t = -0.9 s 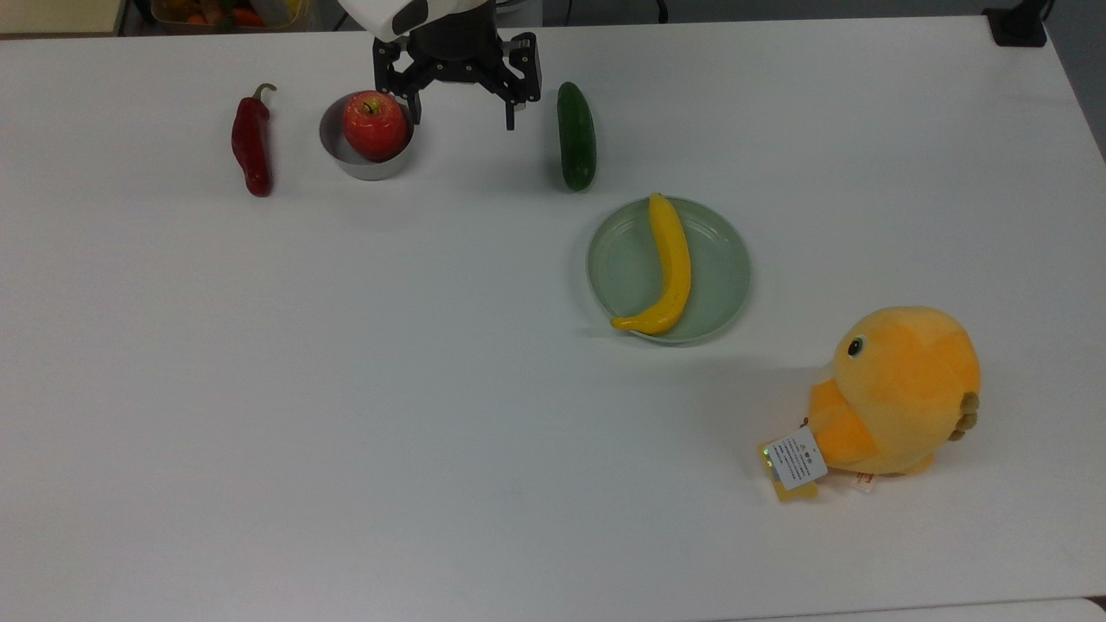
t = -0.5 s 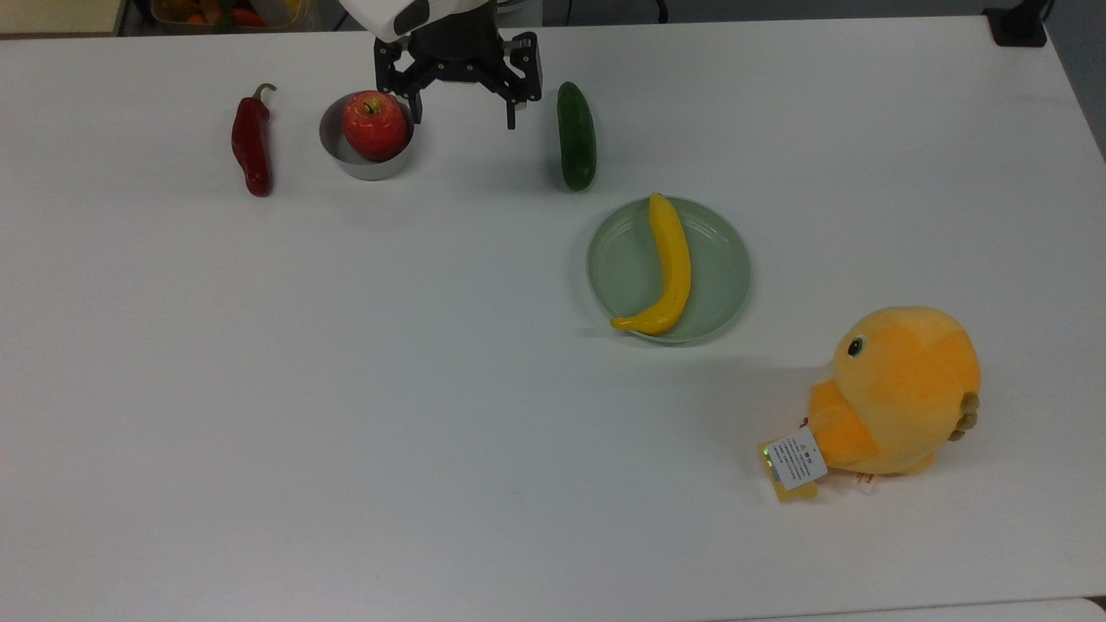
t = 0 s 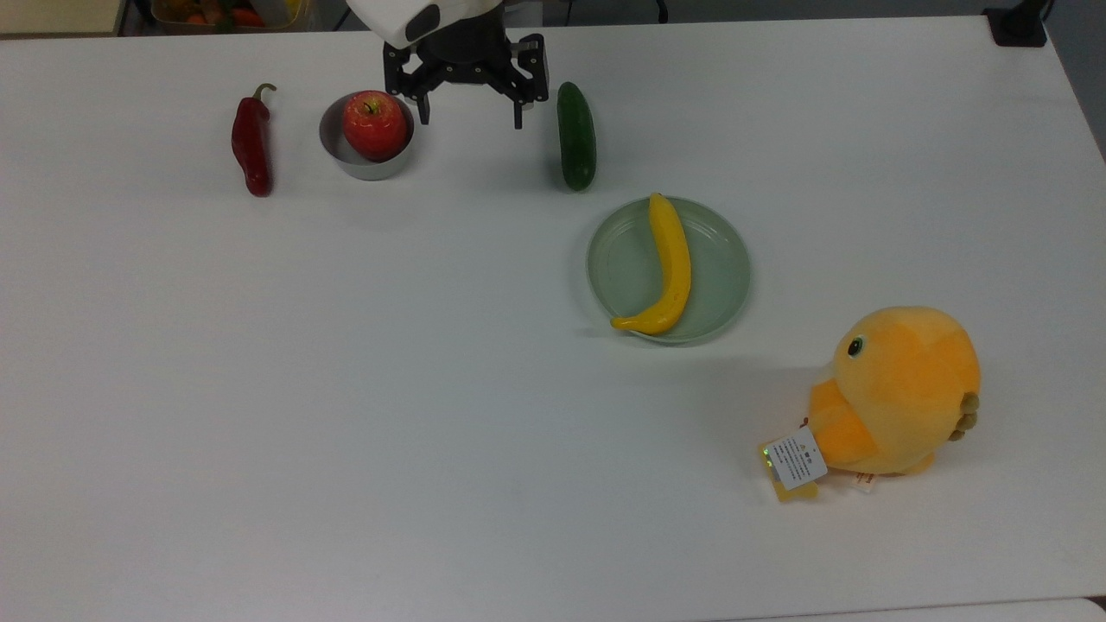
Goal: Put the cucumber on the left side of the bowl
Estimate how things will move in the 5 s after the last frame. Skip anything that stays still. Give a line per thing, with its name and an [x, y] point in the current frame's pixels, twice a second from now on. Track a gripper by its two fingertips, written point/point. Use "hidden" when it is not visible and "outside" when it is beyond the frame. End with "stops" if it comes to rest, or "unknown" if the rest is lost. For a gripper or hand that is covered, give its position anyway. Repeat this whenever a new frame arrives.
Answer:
green cucumber: [575, 136] [575, 136] [575, 136] [575, 136] [575, 136] [586, 138] [582, 143] [569, 149] [549, 139] [499, 132] [464, 129]
gripper: [429, 115]/[514, 119] [487, 113]/[567, 110] [527, 86]/[598, 78] [544, 116]/[609, 108] [556, 136]/[619, 127] [572, 141]/[603, 136] [567, 147]/[601, 144] [550, 155]/[585, 154] [533, 148]/[569, 148] [478, 131]/[513, 134] [441, 128]/[476, 132]

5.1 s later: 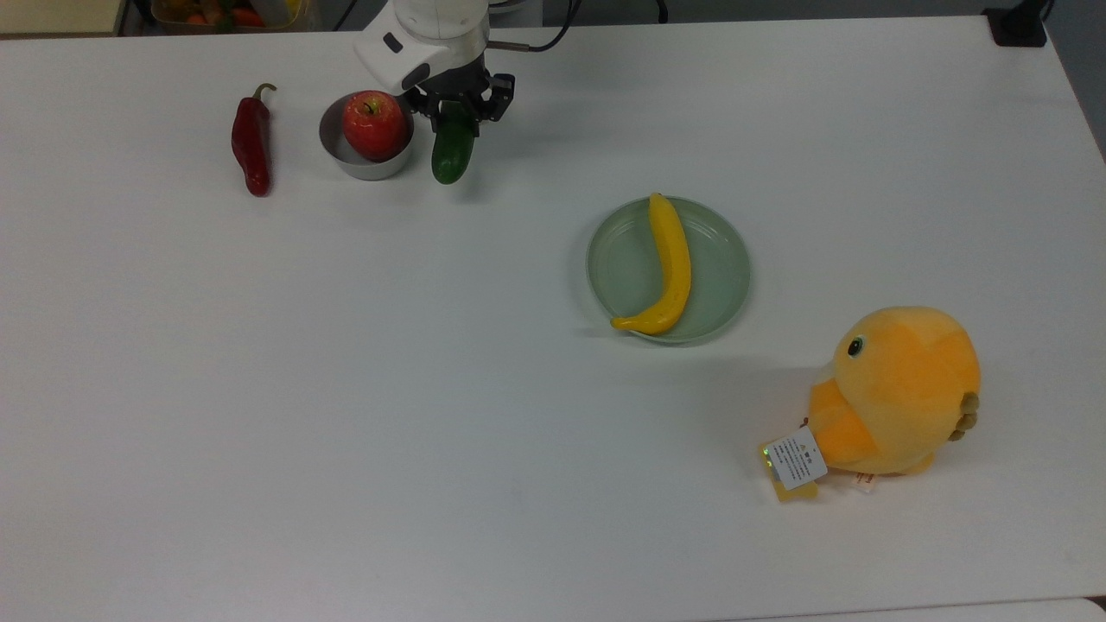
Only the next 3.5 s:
gripper: [439, 126]/[474, 130] [432, 121]/[466, 123] [428, 120]/[464, 122] [408, 114]/[478, 119] [394, 117]/[471, 123] [346, 101]/[432, 111] [376, 108]/[461, 121] [436, 109]/[522, 116]

